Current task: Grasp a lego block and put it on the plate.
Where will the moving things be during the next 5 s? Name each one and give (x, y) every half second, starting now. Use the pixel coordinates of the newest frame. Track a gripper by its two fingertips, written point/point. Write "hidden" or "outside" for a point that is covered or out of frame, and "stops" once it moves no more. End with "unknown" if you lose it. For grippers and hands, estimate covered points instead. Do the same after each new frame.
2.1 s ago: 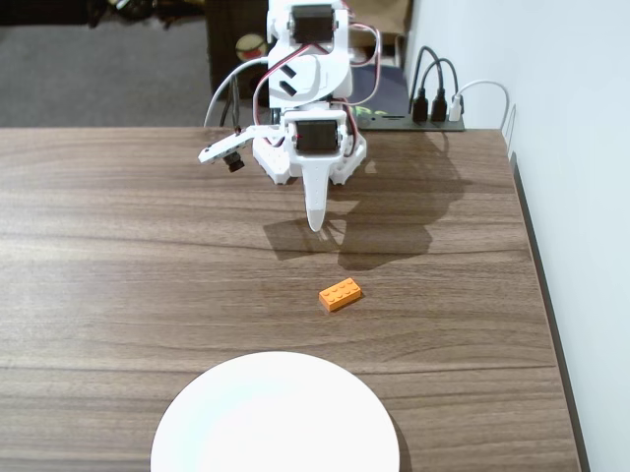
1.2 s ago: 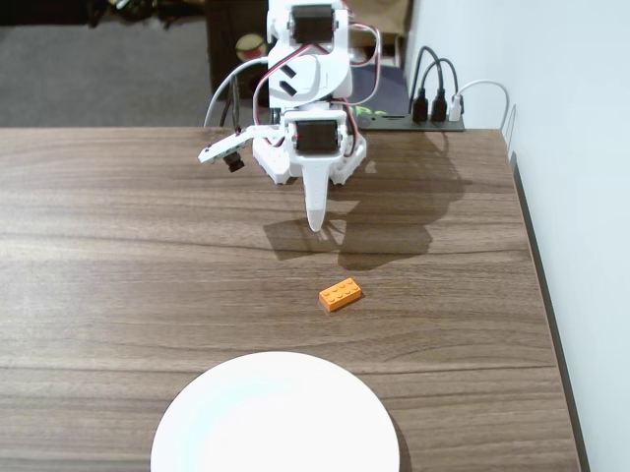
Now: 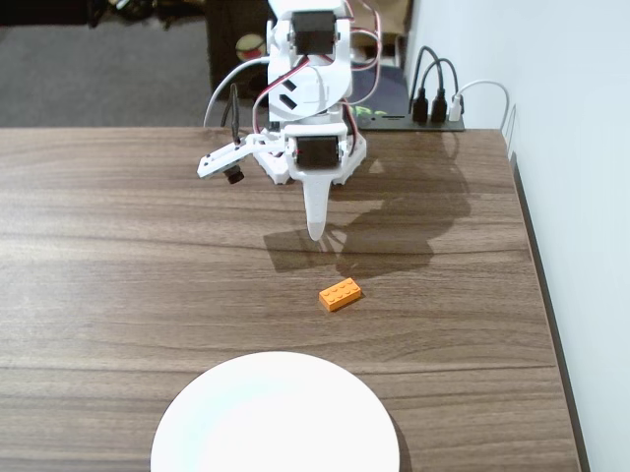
orange lego block: (340, 294) (340, 294) (340, 294) (340, 294) (339, 294) (337, 293) (335, 291) (332, 291) (321, 289) (309, 288) (279, 324)
gripper: (316, 240)/(316, 240) (320, 259)/(320, 259) (316, 268)/(316, 268) (320, 280)/(321, 281) (342, 284)/(346, 296) (338, 282)/(342, 295) (333, 286)/(337, 298) (332, 286)/(335, 296) (330, 286)/(333, 293) (309, 289)/(310, 294) (277, 320)/(277, 322)

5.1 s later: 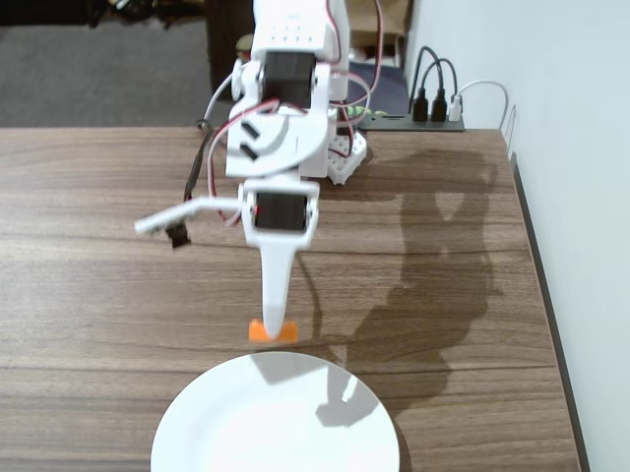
orange lego block: (273, 331) (260, 398) (257, 400) (252, 424) stops
gripper: (275, 336)/(274, 338) (263, 402)/(261, 408) (259, 404)/(256, 410) (261, 405)/(256, 418) (269, 379)/(263, 391) (293, 295)/(293, 295) (299, 259)/(299, 259) (301, 239)/(301, 239) (301, 234)/(301, 234) stops

